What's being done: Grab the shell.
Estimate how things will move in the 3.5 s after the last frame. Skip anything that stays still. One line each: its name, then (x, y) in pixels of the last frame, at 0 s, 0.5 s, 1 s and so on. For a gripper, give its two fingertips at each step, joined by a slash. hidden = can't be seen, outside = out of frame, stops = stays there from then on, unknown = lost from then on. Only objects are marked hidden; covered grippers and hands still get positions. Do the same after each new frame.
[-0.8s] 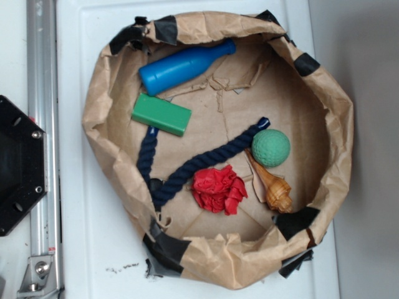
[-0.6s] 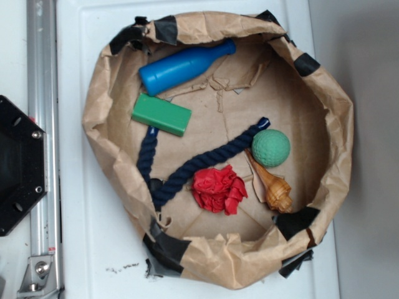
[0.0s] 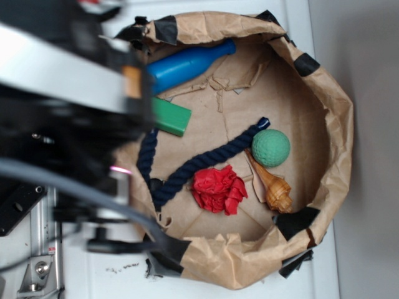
orange-brown spiral shell: (274, 188) (274, 188) (274, 188) (274, 188) hidden hidden hidden (218, 117)
red crumpled paper: (219, 189) (219, 189) (219, 189) (219, 189) (219, 189) (218, 191) (216, 189) (218, 174)
green dimpled ball: (271, 148) (271, 148) hidden hidden hidden hidden hidden (278, 139)
robot gripper: (84, 171)/(100, 128) (167, 175)/(201, 138) (219, 177)/(259, 146) (246, 188)/(286, 160) (256, 195)/(288, 173) (260, 197)/(284, 180) (245, 172)/(264, 149) (236, 130)/(247, 102)

